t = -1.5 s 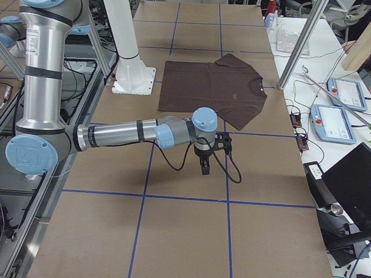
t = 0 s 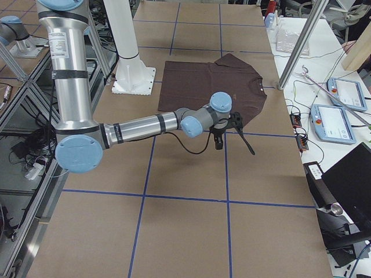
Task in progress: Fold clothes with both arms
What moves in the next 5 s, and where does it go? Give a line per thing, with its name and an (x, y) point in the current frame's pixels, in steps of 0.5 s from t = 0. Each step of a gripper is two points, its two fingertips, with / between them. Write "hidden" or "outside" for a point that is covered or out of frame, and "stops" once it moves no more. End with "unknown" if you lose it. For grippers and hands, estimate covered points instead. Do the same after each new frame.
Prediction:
robot's left gripper: outside outside outside outside outside outside outside outside outside outside (211, 8)/(208, 11)
robot's right gripper: (214, 133)/(217, 148) (233, 117)/(234, 130) (239, 119)/(239, 131) (238, 123)/(238, 131) (238, 124)/(238, 132) (238, 128)/(238, 130) (242, 119)/(242, 119) (238, 104)/(238, 104) (237, 102)/(237, 102) (236, 97)/(236, 102) (227, 95)/(227, 107)

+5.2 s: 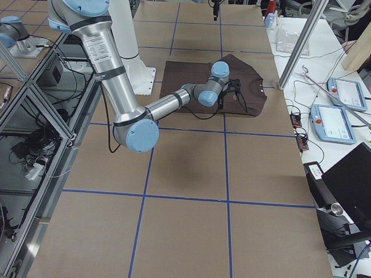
robot's left gripper: (216, 19)/(215, 22) (225, 40)/(226, 45) (228, 50)/(229, 55) (228, 52)/(229, 57) (228, 54)/(229, 57) (231, 55)/(231, 56) (233, 56)/(233, 56) (229, 66)/(230, 66) (229, 71)/(229, 71) (234, 69)/(234, 69) (236, 68)/(237, 69)
robot's right gripper: (220, 95)/(220, 108) (212, 97)/(211, 112) (211, 97)/(210, 113) (212, 96)/(210, 111) (212, 96)/(210, 111) (212, 96)/(210, 111) (213, 98)/(210, 112) (214, 97)/(211, 112) stops

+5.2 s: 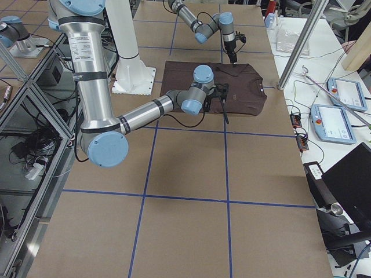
robot's left gripper: (232, 64)/(234, 67) (216, 53)/(217, 55) (211, 48)/(212, 50) (210, 48)/(212, 50) (210, 48)/(212, 50) (210, 48)/(212, 50) (208, 49)/(210, 50) (180, 56)/(183, 59) (167, 59)/(169, 63) stops
robot's right gripper: (211, 94)/(208, 109) (186, 97)/(181, 109) (168, 101)/(162, 109) (162, 105)/(156, 111) (160, 107)/(156, 111) (159, 109)/(158, 110) (160, 106)/(160, 106) (160, 103)/(160, 103) stops

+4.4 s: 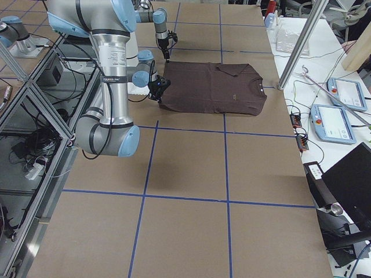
dark brown T-shirt: (212, 89) (212, 89) (212, 89) (211, 88) (208, 86) (212, 86) (219, 87) (226, 87) (228, 87) stops
robot's left gripper: (165, 59)/(168, 63) (166, 60)/(168, 64) (166, 61)/(168, 64) (167, 61)/(167, 61) (162, 50)/(162, 50) (177, 47)/(177, 47) (206, 49)/(206, 49) (227, 49)/(227, 49) (233, 51)/(233, 52) (235, 55)/(236, 55) (236, 53)/(238, 55)
robot's right gripper: (160, 103)/(160, 103) (160, 103)/(160, 103) (160, 103)/(160, 103) (160, 101)/(160, 102) (157, 92)/(156, 92) (175, 85)/(175, 85) (205, 92)/(205, 92) (232, 99)/(232, 99) (246, 103)/(246, 103) (249, 102)/(249, 102) (245, 98)/(243, 102)

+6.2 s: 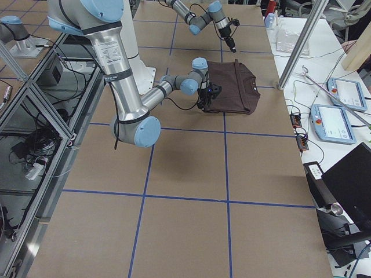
dark brown T-shirt: (230, 87) (230, 87) (229, 88) (214, 91) (192, 96) (174, 100) (174, 100) (174, 100) (174, 100) (174, 100) (185, 94)
robot's left gripper: (232, 51)/(234, 53) (232, 51)/(234, 53) (232, 51)/(234, 53) (232, 51)/(234, 52) (230, 51)/(232, 51) (225, 51)/(227, 52) (196, 58)/(200, 59) (183, 64)/(187, 67) (181, 66)/(184, 69) (180, 68)/(183, 70) (185, 65)/(185, 65)
robot's right gripper: (209, 104)/(204, 111) (211, 107)/(206, 114) (208, 110)/(207, 111) (187, 101)/(187, 102) (149, 94)/(149, 94) (140, 92)/(137, 97) (178, 81)/(170, 92) (198, 82)/(190, 93) (198, 83)/(190, 94) stops

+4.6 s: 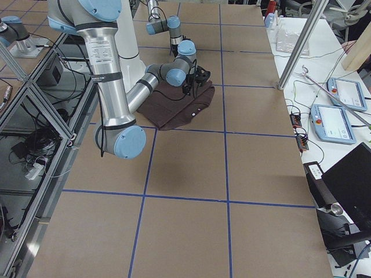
dark brown T-shirt: (174, 100) (187, 94) (199, 88) (208, 85) (211, 86) stops
robot's left gripper: (180, 68)/(183, 70) (187, 64)/(187, 64) (213, 59)/(213, 59) (240, 62)/(241, 62) (235, 57)/(239, 58) (227, 49)/(230, 50) stops
robot's right gripper: (198, 84)/(189, 95) (198, 85)/(190, 96) (199, 83)/(191, 94) (200, 78)/(193, 89) (196, 76)/(190, 87) (182, 81)/(179, 90) (178, 84)/(177, 93) (177, 89)/(176, 97) (173, 100)/(174, 108) (178, 91)/(177, 99) (184, 87)/(179, 93)

